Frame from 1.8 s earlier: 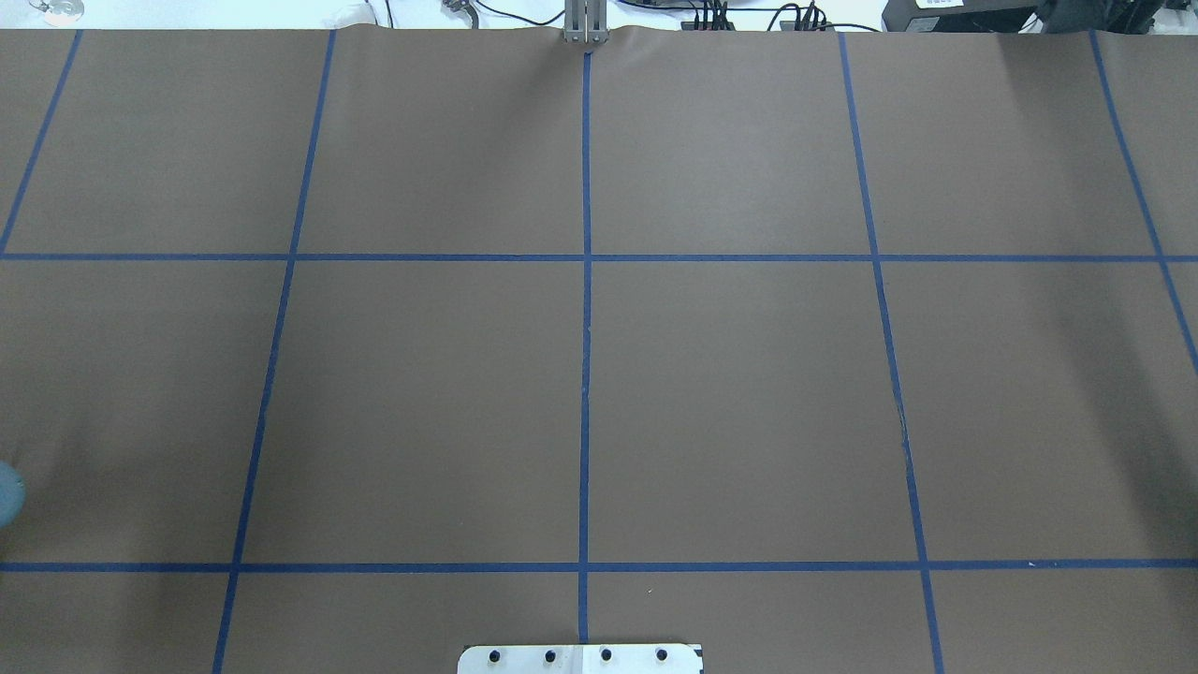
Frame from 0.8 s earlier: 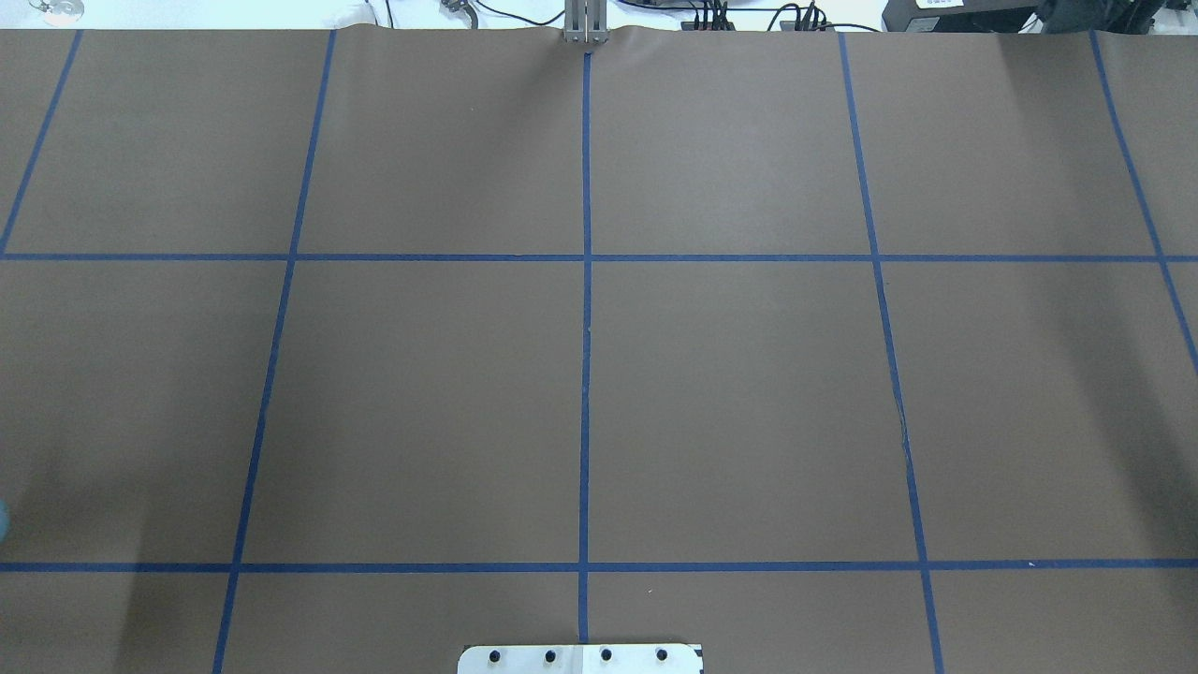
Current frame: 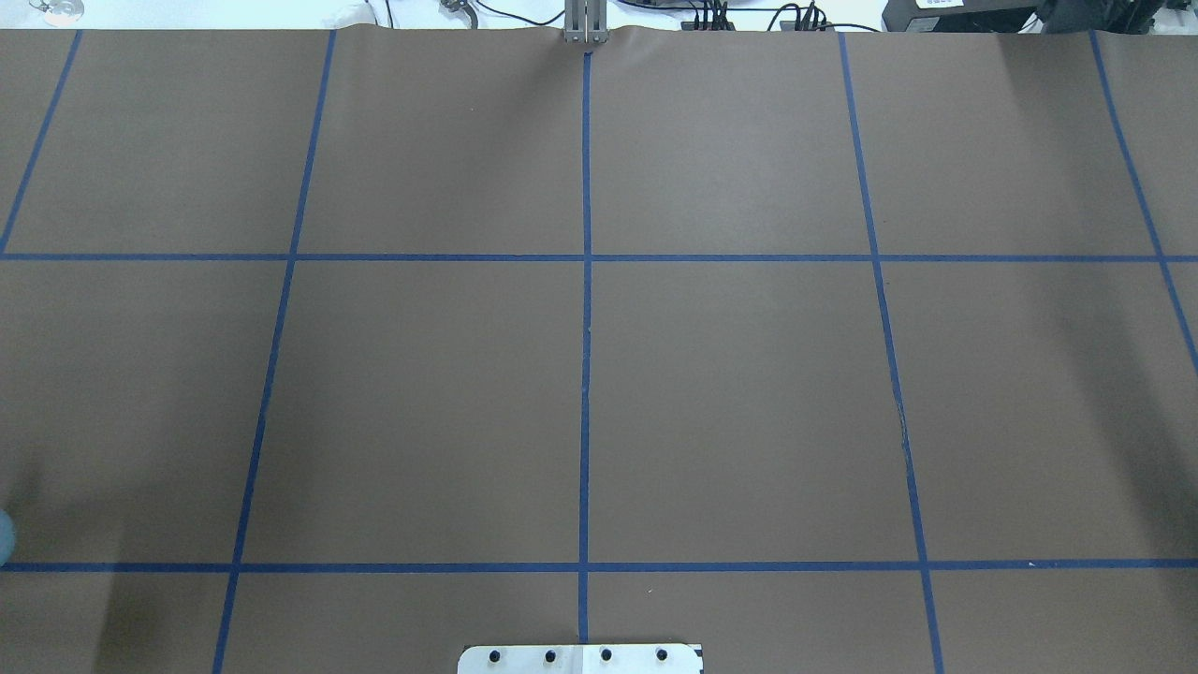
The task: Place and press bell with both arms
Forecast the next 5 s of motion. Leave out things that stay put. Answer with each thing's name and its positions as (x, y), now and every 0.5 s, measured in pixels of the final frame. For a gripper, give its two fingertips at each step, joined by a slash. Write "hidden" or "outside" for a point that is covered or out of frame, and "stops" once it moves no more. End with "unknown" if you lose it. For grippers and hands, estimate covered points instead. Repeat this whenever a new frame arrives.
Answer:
robot's left gripper: outside outside outside outside outside outside outside outside outside (160, 146)/(206, 127) (350, 166)/(395, 159)

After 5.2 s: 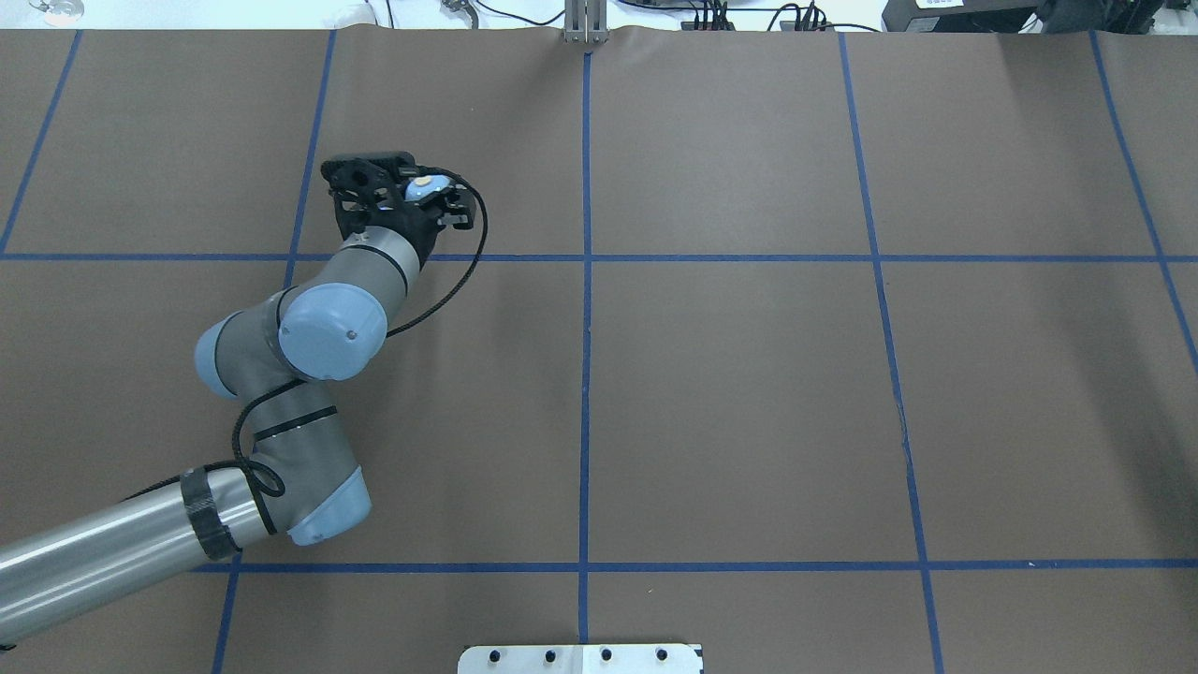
light blue bell: (427, 193) (499, 229) (570, 265) hidden hidden hidden hidden hidden (614, 316) stops
robot's left gripper: (414, 181)/(460, 179) (543, 198)/(588, 205) (582, 226)/(625, 238) (602, 258)/(644, 271) (607, 265)/(649, 278) (608, 269)/(653, 284) (611, 262)/(674, 282) (605, 200)/(673, 220) (463, 129)/(531, 145) (285, 111)/(353, 123) (111, 98)/(183, 116)
robot's right gripper: outside outside outside outside outside outside outside outside (1195, 207)/outside (963, 193)/(1031, 196) (764, 242)/(836, 249)

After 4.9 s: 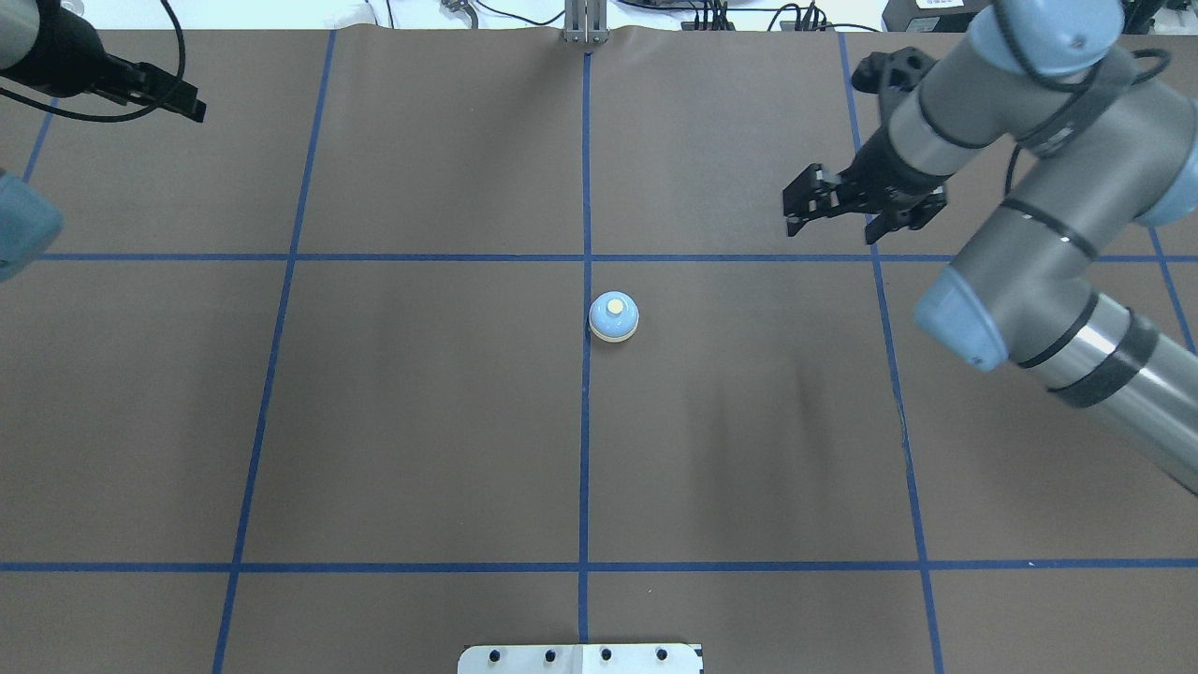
robot's left gripper: (132, 96)/(203, 113) (44, 115)/(118, 135) (11, 132)/(87, 154) outside/(42, 185) outside/(18, 195) outside/(17, 195) outside/(16, 195) outside/(17, 195) outside/(17, 195) outside/(2, 200) outside
robot's right gripper: (792, 232)/(864, 239) (679, 283)/(743, 290) (634, 293)/(674, 296) (617, 296)/(639, 297) (612, 289)/(624, 290) (619, 286)/(622, 286) (618, 289)/(618, 289) (621, 303)/(621, 303) (618, 285)/(618, 285) (665, 270)/(694, 272) (831, 242)/(908, 243)

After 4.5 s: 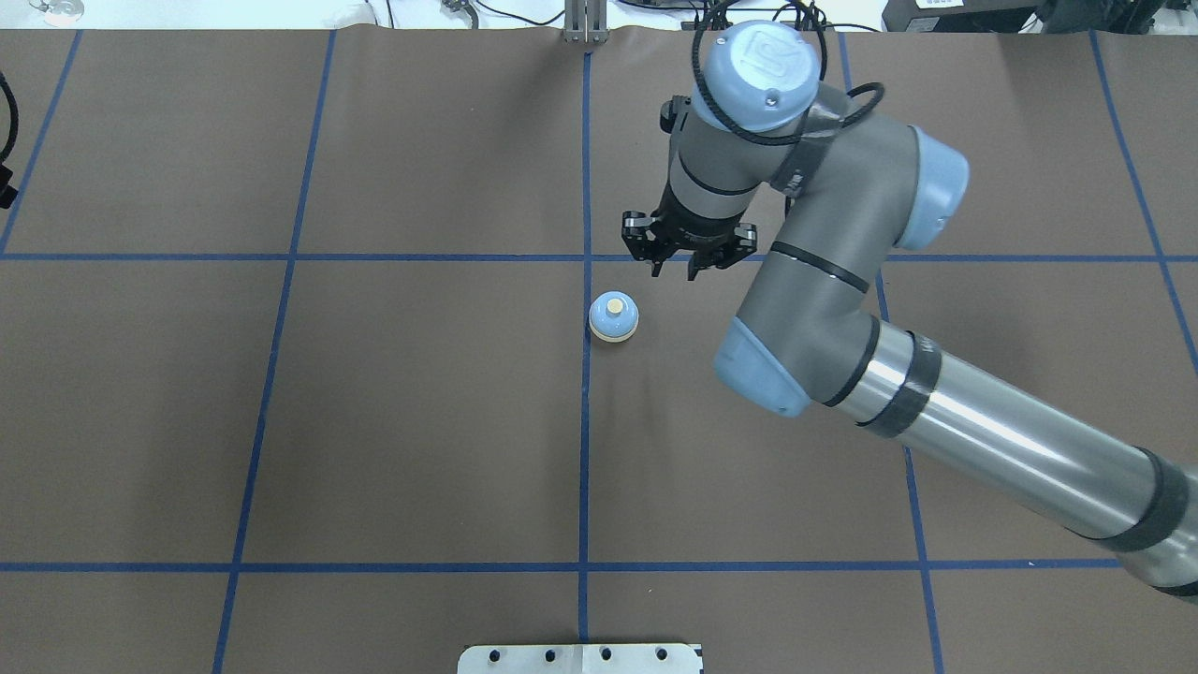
robot's left gripper: outside/(2, 200) outside outside outside outside outside outside outside stops
robot's right gripper: (664, 270)/(693, 272) (830, 242)/(907, 243) (1046, 234)/(1125, 229) (1185, 252)/outside outside outside outside outside stops

